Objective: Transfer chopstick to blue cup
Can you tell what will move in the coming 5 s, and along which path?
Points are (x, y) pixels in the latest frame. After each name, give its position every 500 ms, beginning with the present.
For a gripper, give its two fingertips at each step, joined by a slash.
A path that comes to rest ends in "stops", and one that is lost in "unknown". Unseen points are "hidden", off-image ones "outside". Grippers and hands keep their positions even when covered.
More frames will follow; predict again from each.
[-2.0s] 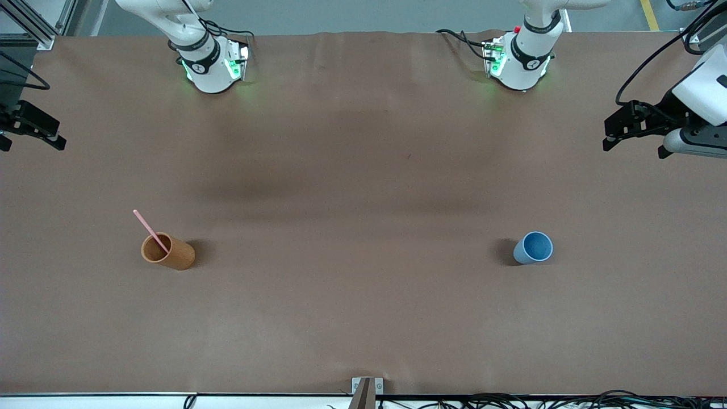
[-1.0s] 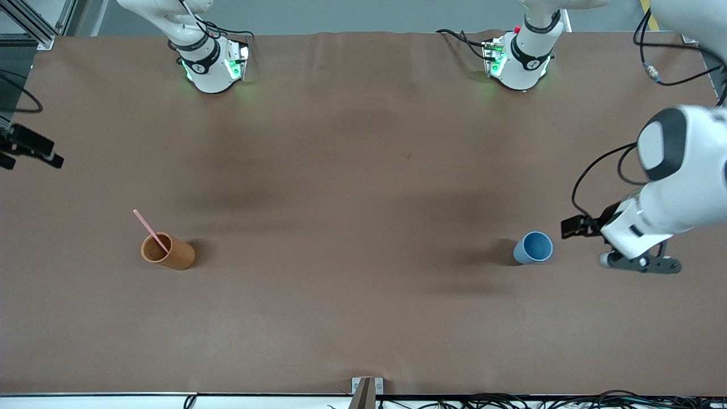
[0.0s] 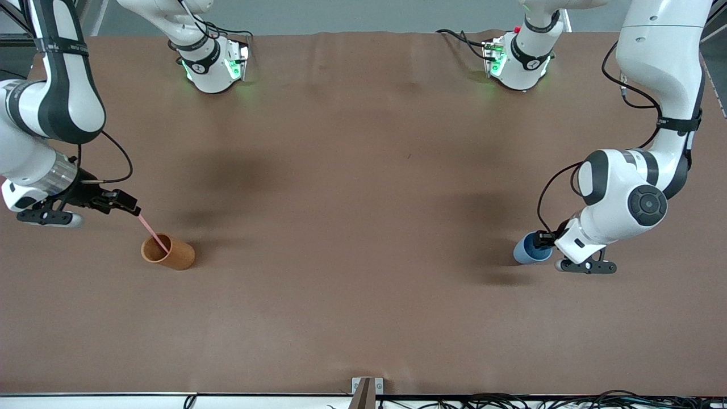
blue cup: (533, 248) (532, 251) (493, 242) (415, 224) (386, 222) stops
pink chopstick: (156, 237) (156, 237) (155, 237) (154, 237) (153, 237) (150, 238) (143, 230) (125, 211) (167, 199) (272, 190) (352, 193)
robot's left gripper: (536, 246)/(558, 247) (544, 251)/(546, 251) (509, 245)/(511, 245) (423, 221)/(425, 220) (390, 218)/(392, 217) (392, 222)/(394, 222) (393, 223)/(396, 222) (391, 230)/(409, 224) (457, 225)/(496, 220) (559, 179)/(607, 186) (576, 137)/(626, 144)
robot's right gripper: (109, 210)/(136, 212) (122, 211)/(139, 211) (126, 217)/(138, 216) (128, 217)/(139, 216) (132, 216)/(140, 215) (133, 217)/(137, 217) (123, 209)/(127, 209) (86, 182)/(89, 181) (131, 173)/(136, 173) (262, 154)/(266, 155) (356, 161)/(360, 163)

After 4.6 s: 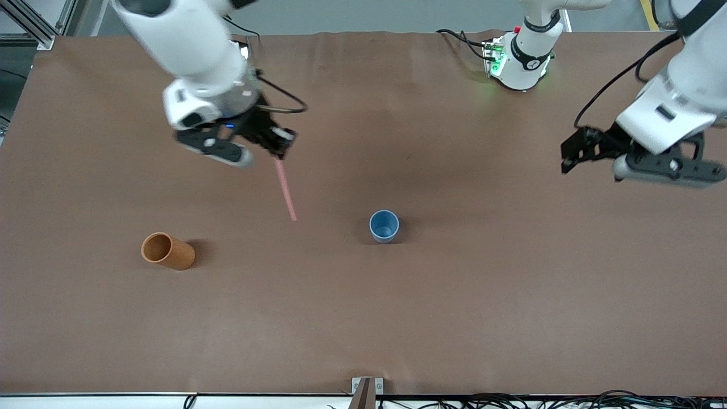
pink chopstick: (286, 189) (359, 193) (379, 197) (384, 201) (390, 208) (387, 208) stops
robot's left gripper: (565, 170)/(613, 177) (577, 136)/(627, 143) (584, 139)/(633, 145) (591, 141)/(641, 146) (595, 143)/(644, 147) stops
robot's right gripper: (279, 154)/(283, 155) (361, 162)/(365, 164) (380, 168)/(384, 170) (387, 172)/(390, 174) (392, 184)/(396, 186) (381, 185)/(401, 195) (301, 193)/(336, 208) (204, 205)/(240, 220) (133, 168)/(171, 182) (49, 142)/(91, 152) outside/(42, 131)

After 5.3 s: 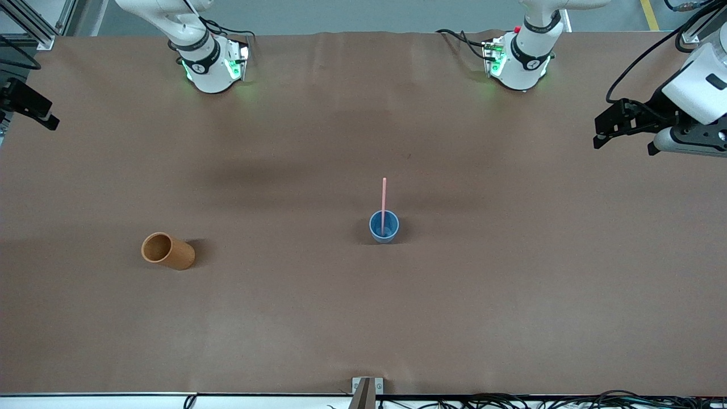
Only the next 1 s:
robot's right gripper: (5, 120)/(56, 126) (11, 126)/(61, 131) (18, 135)/(66, 139)

